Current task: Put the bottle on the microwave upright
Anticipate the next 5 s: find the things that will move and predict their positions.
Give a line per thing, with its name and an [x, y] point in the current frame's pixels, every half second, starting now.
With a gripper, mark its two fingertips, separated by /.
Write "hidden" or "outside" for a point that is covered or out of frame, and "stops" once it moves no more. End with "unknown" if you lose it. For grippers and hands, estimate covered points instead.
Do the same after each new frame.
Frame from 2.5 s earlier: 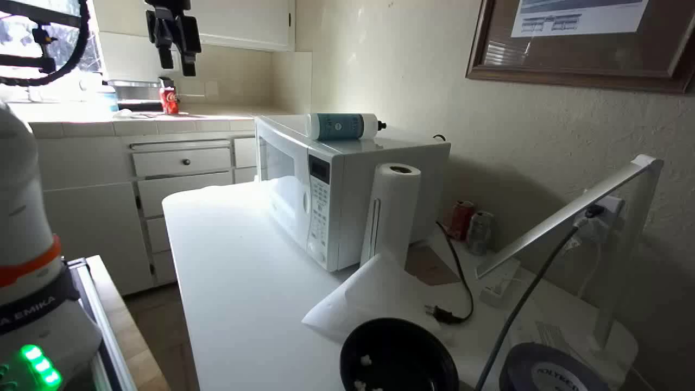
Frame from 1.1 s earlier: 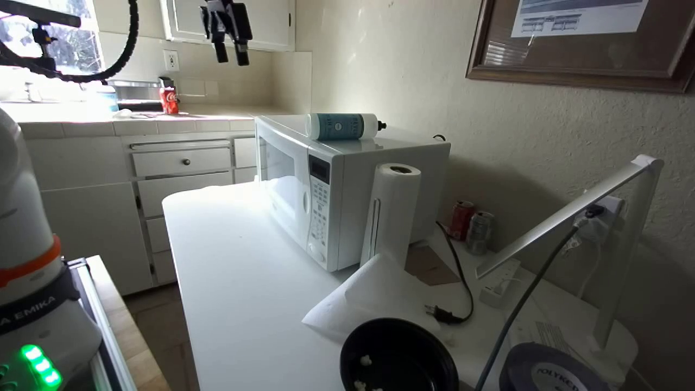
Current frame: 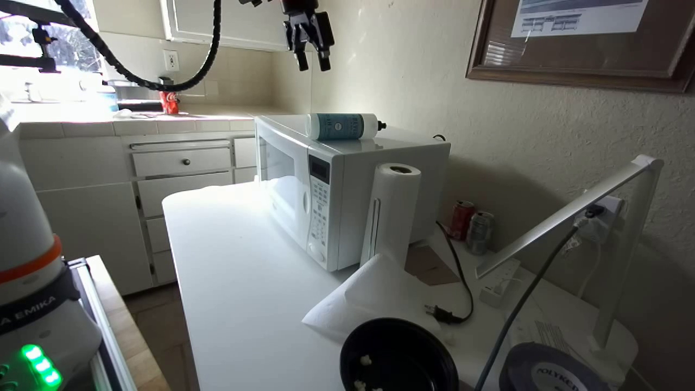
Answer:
white bottle with blue label: [343, 126] [343, 126] [343, 126] [343, 126] [343, 126] [343, 126] [343, 126] [343, 126] [346, 122] [356, 103] [361, 89]
gripper: [327, 70]/[306, 70] [327, 69]/[306, 70] [327, 69]/[306, 70] [349, 73]/[327, 72] [372, 95]/[351, 92] [375, 113]/[355, 107] [371, 121]/[352, 114] [367, 127]/[355, 122] [369, 124]/[358, 120] [378, 98]/[364, 95] [381, 75]/[365, 73]

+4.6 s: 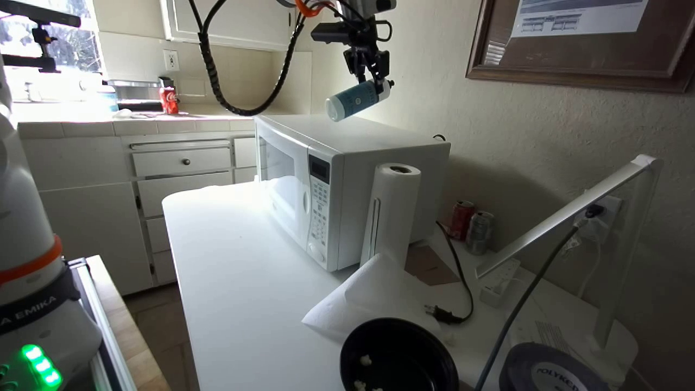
white bottle with blue label: [358, 99] [359, 89] [354, 87] [350, 88] [346, 84] [340, 83] [336, 86] [332, 89] [331, 91] [329, 94] [328, 98]
gripper: [380, 92]/[365, 89] [379, 74]/[363, 72] [371, 71]/[354, 69] [368, 72]/[351, 70] [363, 68]/[345, 66] [356, 67]/[338, 65] [352, 70]/[333, 66] [348, 73]/[328, 71] [344, 74]/[325, 72] [341, 76]/[322, 74] [341, 79]/[322, 77]

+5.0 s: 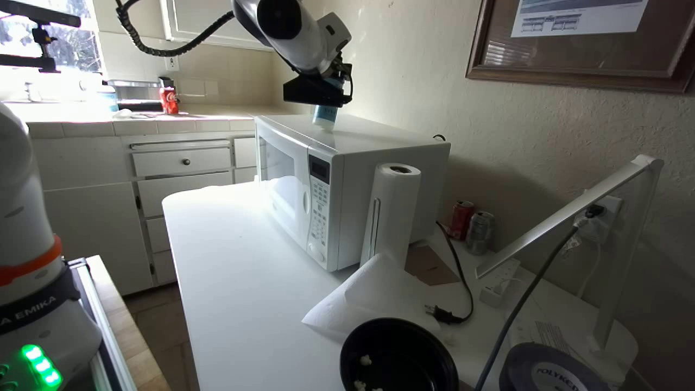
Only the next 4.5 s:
gripper: [341, 79]/[322, 77] [342, 79]/[323, 77] [343, 79]/[324, 77] [348, 75]/[318, 74] [349, 69]/[318, 70] [344, 62]/[312, 64] [343, 59]/[310, 60] [337, 46]/[302, 45] [330, 30]/[293, 27] [329, 28]/[292, 25]

